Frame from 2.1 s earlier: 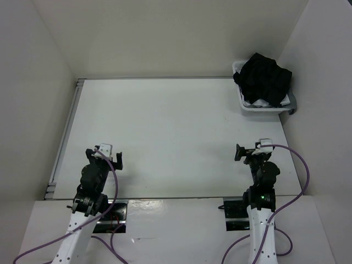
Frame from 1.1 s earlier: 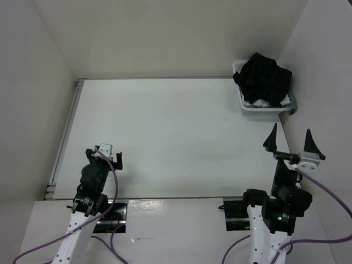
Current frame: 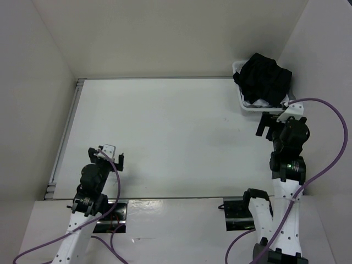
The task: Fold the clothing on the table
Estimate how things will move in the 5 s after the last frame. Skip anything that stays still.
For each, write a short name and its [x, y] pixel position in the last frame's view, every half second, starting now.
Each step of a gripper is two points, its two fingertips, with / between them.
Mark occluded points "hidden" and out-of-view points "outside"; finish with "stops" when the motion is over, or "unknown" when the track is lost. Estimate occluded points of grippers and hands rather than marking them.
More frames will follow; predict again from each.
black pleated skirt: [263, 80] [263, 80] [263, 80] [263, 80] [263, 80] [263, 80] [219, 114] [165, 172] [164, 182] stops
robot's left gripper: [104, 148]/[122, 153] [69, 107]/[96, 110] [89, 112]/[111, 114] [92, 115]/[113, 117] [88, 119]/[109, 118] [89, 120]/[110, 120] [88, 120]/[109, 120] [90, 120]/[111, 120] [97, 122]/[117, 124] [139, 132]/[151, 144] [154, 134]/[160, 148]
robot's right gripper: [263, 122]/[286, 125] [262, 107]/[285, 110] [264, 108]/[282, 114] [267, 91]/[285, 96] [260, 83]/[278, 86] [271, 86]/[271, 86] [231, 51]/[238, 47] [211, 109]/[228, 99] [187, 149]/[197, 134] [205, 137]/[219, 125] [222, 131]/[239, 121]

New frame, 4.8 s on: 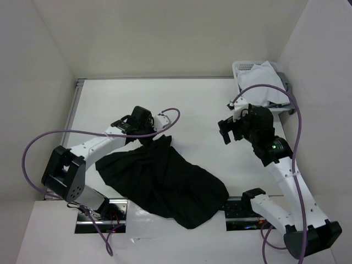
black pleated skirt: [164, 182] [164, 182] [165, 159] [161, 120] [147, 129] [143, 141] [142, 142] [142, 142] [142, 142] [148, 135] [153, 129]
robot's left gripper: [147, 132]/[156, 147] [156, 139]/[161, 150] [157, 133]/[157, 133] [149, 94]/[149, 94] [133, 131]/[133, 132] [126, 141]/[127, 142] [129, 142]/[129, 142] [130, 143]/[130, 143] [130, 143]/[131, 144] [130, 143]/[130, 143] [129, 130]/[129, 130]
robot's right gripper: [220, 130]/[237, 120] [221, 132]/[238, 122] [222, 132]/[239, 122] [223, 133]/[240, 123] [222, 133]/[238, 123] [195, 132]/[207, 120] [172, 119]/[180, 108] [160, 110]/[166, 99] [146, 121]/[150, 110] [149, 118]/[149, 118] [162, 99]/[162, 99]

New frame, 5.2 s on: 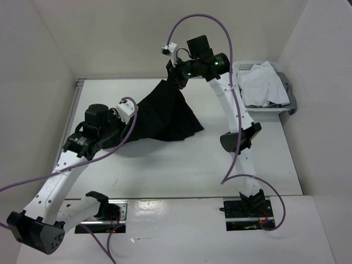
black pleated skirt: [157, 117] [155, 132] [165, 137] [194, 165] [210, 179] [210, 177] [210, 177] [210, 177] [210, 177] [209, 174] [202, 161]
robot's left gripper: [128, 124]/[128, 124] [123, 125]/[123, 125] [111, 129]/[111, 129] [107, 137]/[108, 138] [119, 129]/[133, 143] [160, 126]/[168, 137] [176, 136]/[183, 141] [185, 137]/[191, 141] [192, 136]/[196, 139] [198, 143]/[198, 143] [179, 124]/[179, 124]
robot's right gripper: [164, 88]/[164, 88] [187, 111]/[187, 111] [214, 114]/[214, 114] [224, 126]/[224, 126] [216, 127]/[216, 127] [225, 126]/[225, 126] [228, 128]/[228, 128] stops

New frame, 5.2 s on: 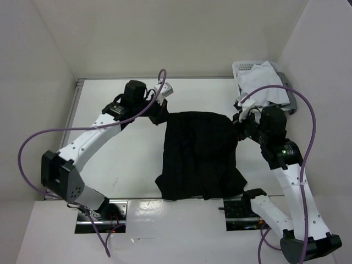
black pleated skirt: [200, 156] [190, 150] [181, 145] [176, 149] [179, 159] [182, 159] [177, 144] [176, 141] stops
robot's left gripper: [172, 118]/[172, 118] [154, 123]/[154, 123] [135, 120]/[135, 120] [122, 125]/[122, 125] [129, 129]/[129, 129] [149, 124]/[149, 124] [153, 98]/[153, 98] [129, 92]/[144, 98] [130, 110]/[145, 116] [104, 105]/[123, 109] [98, 116]/[117, 118]
robot's right gripper: [228, 123]/[228, 123] [227, 120]/[227, 120] [226, 117]/[226, 117] [224, 128]/[224, 128] [220, 129]/[220, 129] [208, 123]/[208, 123] [204, 107]/[204, 107] [206, 99]/[221, 92] [194, 117]/[209, 108] [177, 132]/[191, 124] [170, 123]/[186, 119]

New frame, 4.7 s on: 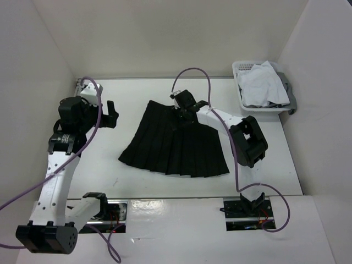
black pleated skirt: [176, 141] [176, 141] [176, 141] [178, 145] [176, 150] [175, 157] [175, 158] [176, 159] stops
robot's left gripper: [98, 110]/[117, 113] [98, 116]/[117, 118] [98, 116]/[117, 118] [98, 116]/[117, 118] [98, 116]/[117, 118] [98, 116]/[117, 118] [99, 116]/[118, 118] [121, 118]/[137, 122] [136, 124]/[141, 125] stops
robot's right gripper: [173, 128]/[188, 122] [170, 125]/[186, 121] [170, 126]/[185, 122] [172, 131]/[188, 126] [169, 136]/[184, 130] [165, 144]/[180, 136] [166, 146]/[180, 138] [184, 111]/[200, 104] [201, 115]/[213, 111] stops

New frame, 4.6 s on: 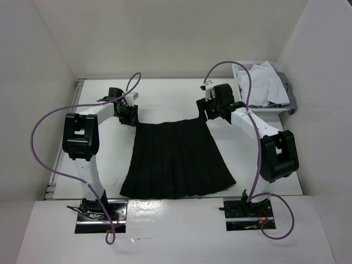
robot's left gripper: [135, 125]/[140, 125] [137, 125]/[141, 125] [141, 126]/[142, 126] [144, 127]/[144, 127] [146, 127]/[146, 127] stops
robot's right gripper: [200, 117]/[211, 112] [201, 116]/[211, 111] [202, 120]/[207, 117] [204, 117]/[208, 115] [205, 119]/[208, 118] [209, 118]/[212, 117] [208, 119]/[212, 117] [209, 119]/[213, 118] [210, 120]/[214, 118] [208, 122]/[211, 121] [206, 124]/[207, 124]

